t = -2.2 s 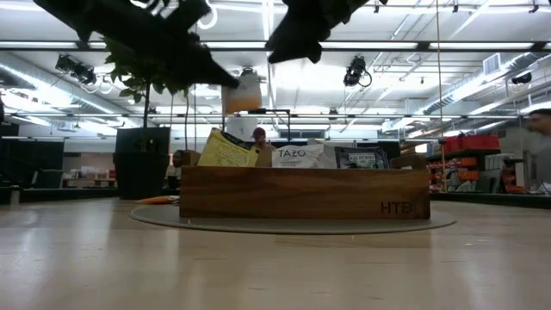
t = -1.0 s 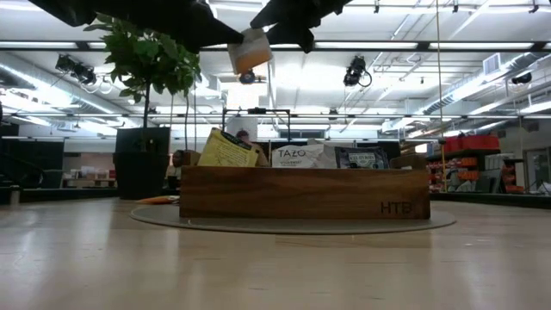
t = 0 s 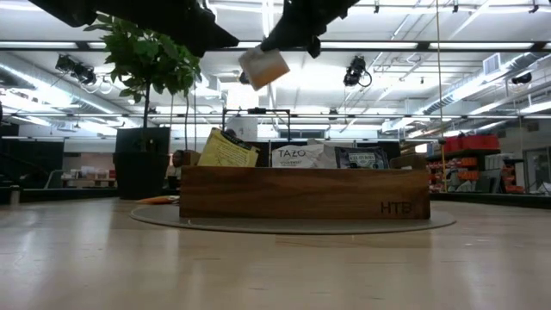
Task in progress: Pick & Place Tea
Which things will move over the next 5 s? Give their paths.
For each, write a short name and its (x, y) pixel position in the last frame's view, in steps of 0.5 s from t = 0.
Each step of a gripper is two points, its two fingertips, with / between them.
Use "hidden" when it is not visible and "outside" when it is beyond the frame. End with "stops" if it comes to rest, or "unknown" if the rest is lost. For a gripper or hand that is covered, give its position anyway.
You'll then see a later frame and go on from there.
white and orange tea packet: (263, 67) (288, 56) (299, 73) (294, 116) (295, 129) (297, 132) (294, 139) (294, 147) (297, 158) (299, 160) (296, 146)
robot's right gripper: (263, 48)/(263, 48) (295, 40)/(295, 40) (312, 59)/(312, 59) (297, 95)/(297, 95) (301, 109)/(301, 109) (302, 112)/(302, 112) (297, 114)/(297, 114) (297, 122)/(297, 123) (298, 120)/(297, 127) (300, 128)/(300, 131) (298, 120)/(298, 120)

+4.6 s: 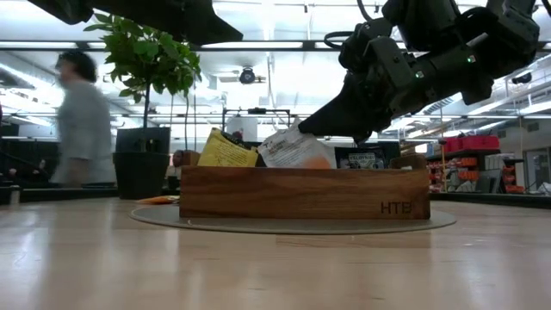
white and orange tea packet: (299, 159) (295, 142) (297, 141) (300, 161) (303, 177) stops
robot's right gripper: (300, 129)/(300, 130) (302, 116)/(302, 116) (310, 115)/(310, 115) (310, 129)/(310, 130) (309, 122)/(311, 128) (319, 108)/(323, 112) (347, 142)/(331, 132) (343, 184)/(321, 170) (337, 193)/(316, 179) (330, 202)/(311, 188) (324, 196)/(318, 192)

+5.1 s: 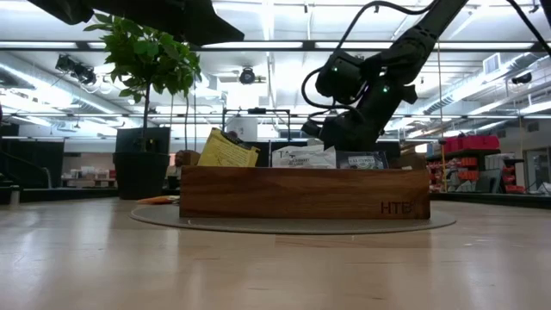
white and orange tea packet: hidden hidden (280, 75) (288, 90) (299, 113) (300, 124) (301, 148) (303, 155) (301, 174) (300, 182) (300, 182)
robot's right gripper: (324, 195)/(319, 192) (306, 167)/(306, 167) (292, 93)/(292, 93) (307, 65)/(307, 65) (317, 93)/(317, 93) (318, 99)/(318, 99) (319, 128)/(319, 128) (318, 132)/(318, 135) (316, 127)/(316, 133) (306, 143)/(313, 147) (295, 162)/(310, 167)

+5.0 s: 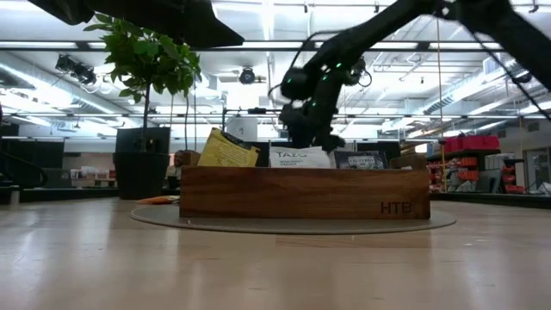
robot's left gripper: (235, 37)/(243, 39) (235, 32)/(243, 34) (237, 30)/(244, 31) (237, 30)/(244, 31) (238, 33)/(245, 33) (237, 57)/(239, 57) (213, 125)/(209, 126) (195, 174)/(184, 176) (199, 189)/(187, 192) (196, 201)/(184, 205) (191, 202)/(188, 203)
robot's right gripper: (295, 165)/(310, 170) (290, 179)/(308, 187) (294, 182)/(313, 191) (303, 186)/(319, 193) (302, 136)/(309, 141) (305, 80)/(309, 85) (309, 98)/(313, 102) (304, 100)/(307, 106) (303, 109)/(307, 115) (300, 106)/(304, 113) (299, 105)/(303, 112)

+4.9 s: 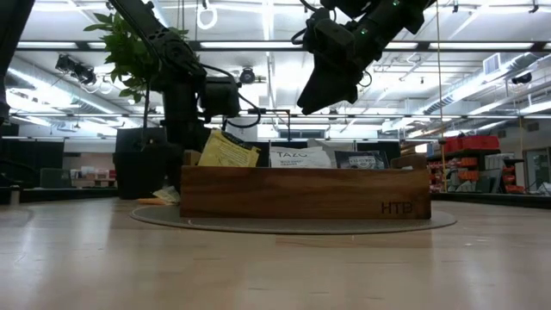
yellow and black tea packet: (173, 195) (169, 185) (182, 142) (204, 91) (220, 66) (234, 45) (238, 40) (237, 31) (231, 25) (225, 18) (224, 16)
robot's left gripper: (193, 202)/(188, 203) (185, 189)/(185, 189) (200, 143)/(200, 143) (222, 86)/(222, 86) (235, 55)/(234, 54) (249, 42)/(249, 41) (251, 35)/(251, 34) (253, 30)/(253, 29) (249, 20)/(248, 20) (241, 14)/(241, 14) (241, 13)/(241, 13)
robot's right gripper: (299, 105)/(303, 112) (297, 103)/(301, 110) (295, 100)/(297, 107) (284, 84)/(280, 84) (260, 36)/(254, 21) (253, 14)/outside (255, 20)/(248, 4) (251, 16)/(245, 0) (251, 19)/(247, 9) stops

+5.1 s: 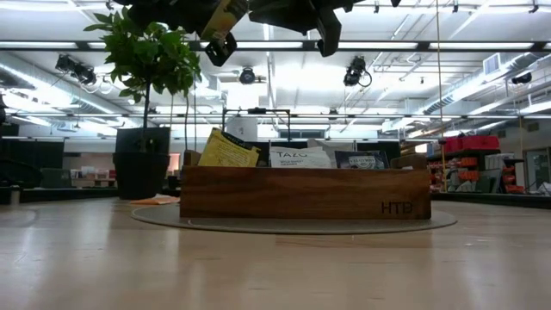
yellow and black tea packet: (224, 16) (222, 20) (221, 21) (230, 34) (250, 49) (271, 76) (269, 61) stops
robot's left gripper: (241, 13)/(241, 13) (240, 17)/(239, 17) (239, 18)/(238, 18) (243, 29)/(241, 25) (241, 40)/(236, 30) (251, 66)/(246, 51) (261, 46)/(262, 33) (272, 33)/(275, 14) (277, 43)/(281, 31) (279, 35)/(279, 35) (275, 33)/(275, 32)
robot's right gripper: (250, 17)/(247, 7) (242, 31)/(238, 19) (241, 24)/(240, 23) (248, 35)/(248, 35) (274, 51)/(274, 51) (296, 83)/(296, 83) (292, 58)/(292, 58) (291, 57)/(291, 57) (294, 57)/(294, 57) (297, 65)/(297, 65) (298, 64)/(298, 63)

